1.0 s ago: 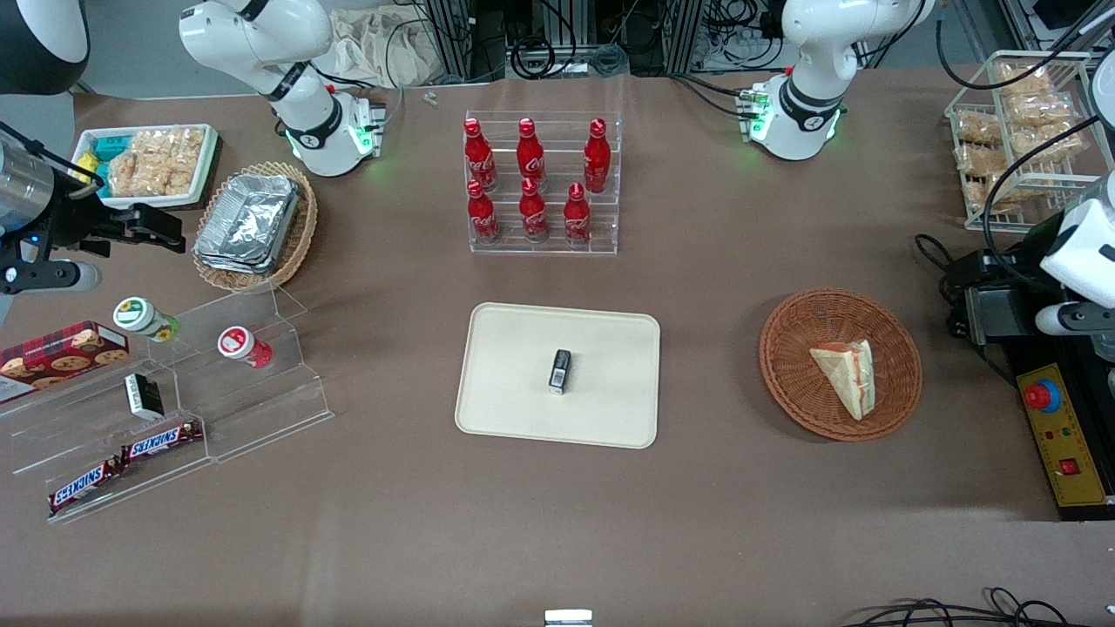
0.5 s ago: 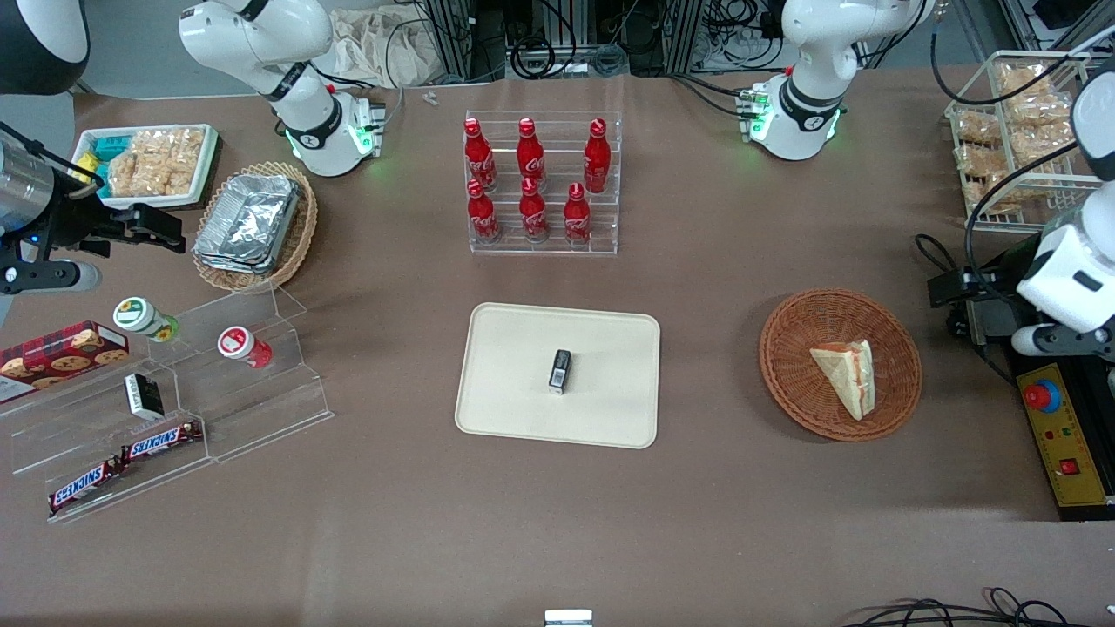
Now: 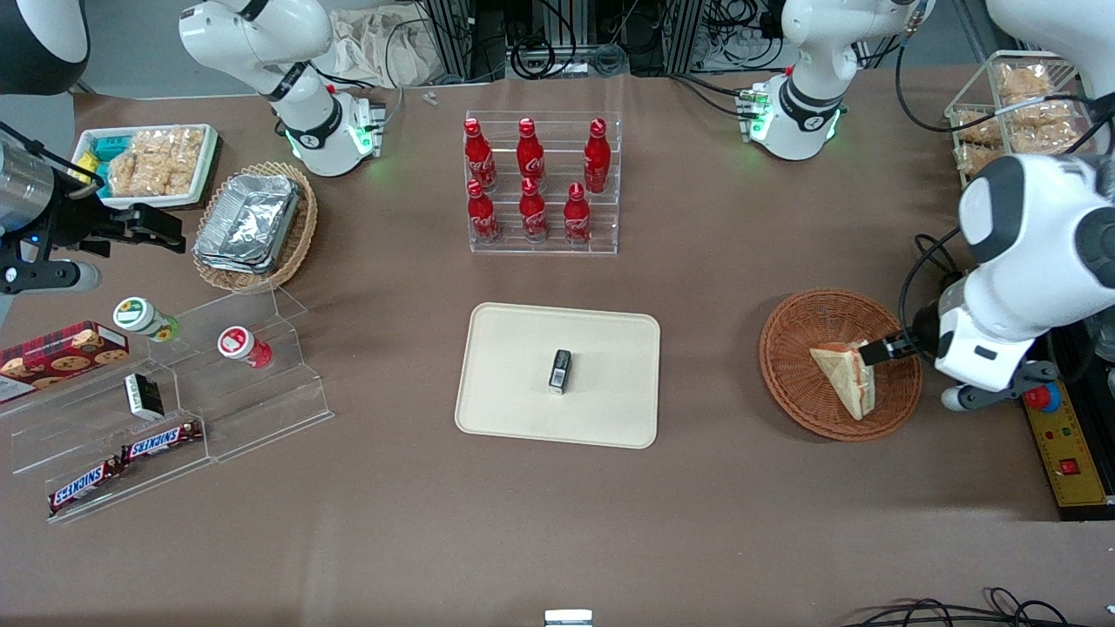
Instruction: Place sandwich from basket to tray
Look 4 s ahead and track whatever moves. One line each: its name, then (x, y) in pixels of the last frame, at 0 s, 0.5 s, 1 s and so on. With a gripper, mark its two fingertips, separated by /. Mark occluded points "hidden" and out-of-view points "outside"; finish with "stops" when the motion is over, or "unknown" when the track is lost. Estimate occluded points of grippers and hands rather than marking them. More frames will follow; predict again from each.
wrapped triangular sandwich: (847, 374) (847, 374) (847, 374) (850, 380) (847, 375) (738, 369) hidden hidden hidden
gripper: (868, 368)/(920, 349) (854, 382)/(896, 354) (843, 384)/(882, 359) (842, 383)/(861, 371) (851, 376)/(861, 370) (747, 374)/(758, 369) (641, 379)/(652, 378) (629, 374)/(638, 374) (618, 384)/(648, 385)

